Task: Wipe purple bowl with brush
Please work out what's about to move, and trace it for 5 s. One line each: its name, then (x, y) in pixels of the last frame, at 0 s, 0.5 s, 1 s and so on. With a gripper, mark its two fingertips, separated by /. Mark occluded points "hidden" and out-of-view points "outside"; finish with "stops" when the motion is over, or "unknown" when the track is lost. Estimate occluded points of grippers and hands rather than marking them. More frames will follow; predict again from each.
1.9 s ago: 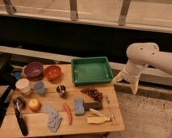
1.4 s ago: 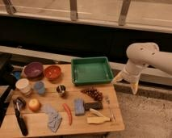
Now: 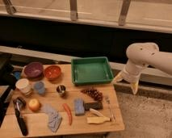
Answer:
robot's right gripper: (116, 82)/(136, 92) (107, 80)/(127, 87) (84, 82)/(105, 84) (59, 94)/(82, 91) (55, 96)/(79, 92) (46, 96)/(68, 89) (25, 97)/(48, 86) (20, 99)/(42, 87) (22, 99)/(44, 88) (14, 110)/(38, 100) (11, 113)/(34, 103)

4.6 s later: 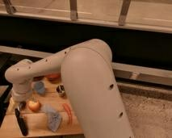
robot's right gripper: (14, 111)/(37, 101) (11, 113)/(35, 102) (10, 115)/(33, 103) (8, 120)/(31, 108) (6, 125)/(30, 112) (7, 128)/(31, 117) (8, 131)/(32, 120) (10, 131)/(35, 121) (12, 123)/(36, 115) (9, 122)/(34, 115) (7, 126)/(31, 116)

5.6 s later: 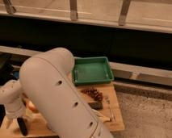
black-handled dish brush: (21, 115) (21, 115) (21, 115) (22, 114) (25, 108) (30, 100) (35, 92) (41, 84) (46, 77) (50, 71) (49, 74)
red-yellow apple: (34, 105) (34, 105) (34, 105) (34, 105) (35, 105) (37, 106) (38, 106) stops
small blue cup: hidden hidden hidden hidden hidden hidden (41, 86) hidden hidden (41, 79) (41, 79)
robot's right gripper: (10, 126)/(34, 118) (11, 127)/(34, 119) (16, 126)/(29, 121) (23, 124)/(24, 123) (27, 117)/(28, 116) (33, 107)/(35, 107) (37, 101)/(38, 101) (44, 91)/(45, 90) (51, 82)/(52, 82) (55, 74)/(56, 74) (53, 77)/(55, 77)

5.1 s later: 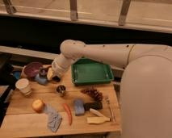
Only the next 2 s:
black-handled dish brush: (49, 75) (50, 70) (49, 66) (44, 64) (40, 62)
robot's right gripper: (54, 77)/(55, 77) (55, 74)/(56, 74) (55, 69)/(56, 69) (49, 67)/(50, 67) (45, 65)/(46, 65)

